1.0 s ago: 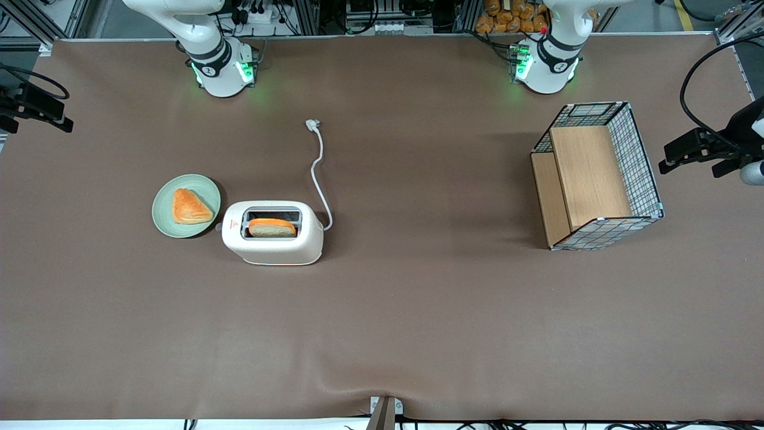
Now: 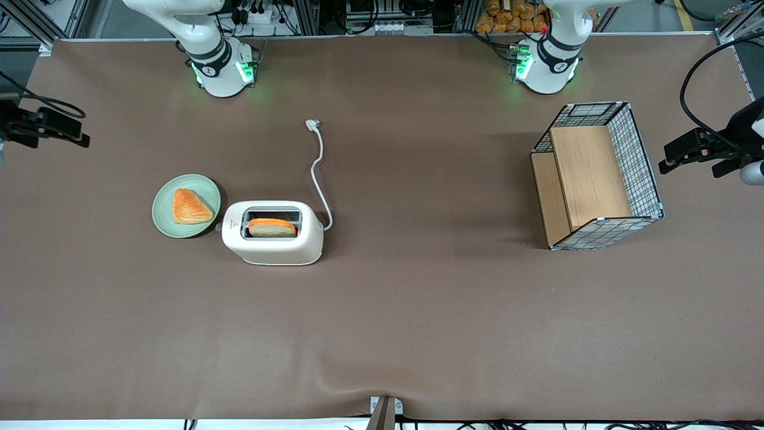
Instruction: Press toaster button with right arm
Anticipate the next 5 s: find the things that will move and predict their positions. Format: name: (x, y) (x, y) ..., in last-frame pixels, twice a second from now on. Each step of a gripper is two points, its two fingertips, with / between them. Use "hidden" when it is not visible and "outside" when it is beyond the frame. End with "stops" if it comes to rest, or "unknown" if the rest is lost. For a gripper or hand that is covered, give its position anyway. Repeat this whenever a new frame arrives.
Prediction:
gripper: (41, 144)/(88, 142) (74, 157)/(115, 154) (117, 178)/(152, 175) (157, 197)/(182, 194) (199, 201)/(202, 201) (206, 211)/(206, 211) (212, 221)/(212, 221) (215, 223)/(215, 223) stops

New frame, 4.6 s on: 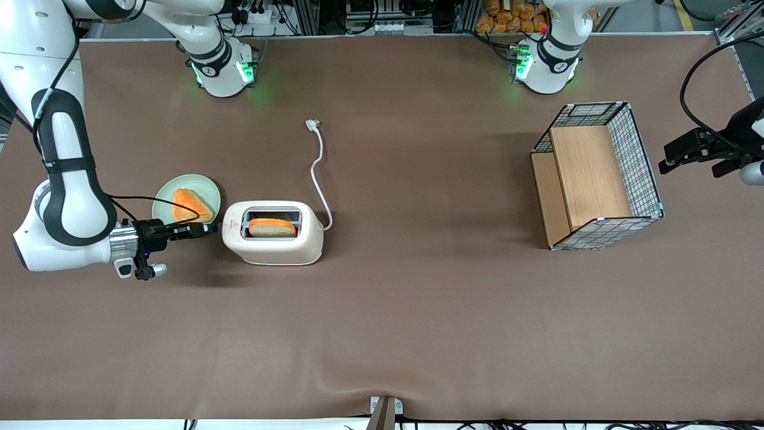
gripper: (217, 226)/(217, 226) (218, 226)/(218, 226) (219, 225)/(219, 225) (222, 227)/(222, 226) (225, 229)/(226, 229) (225, 229)/(225, 229) (220, 232)/(220, 232) (184, 233)/(188, 231) (112, 226)/(141, 218) (52, 188)/(95, 180) (32, 143)/(79, 142)

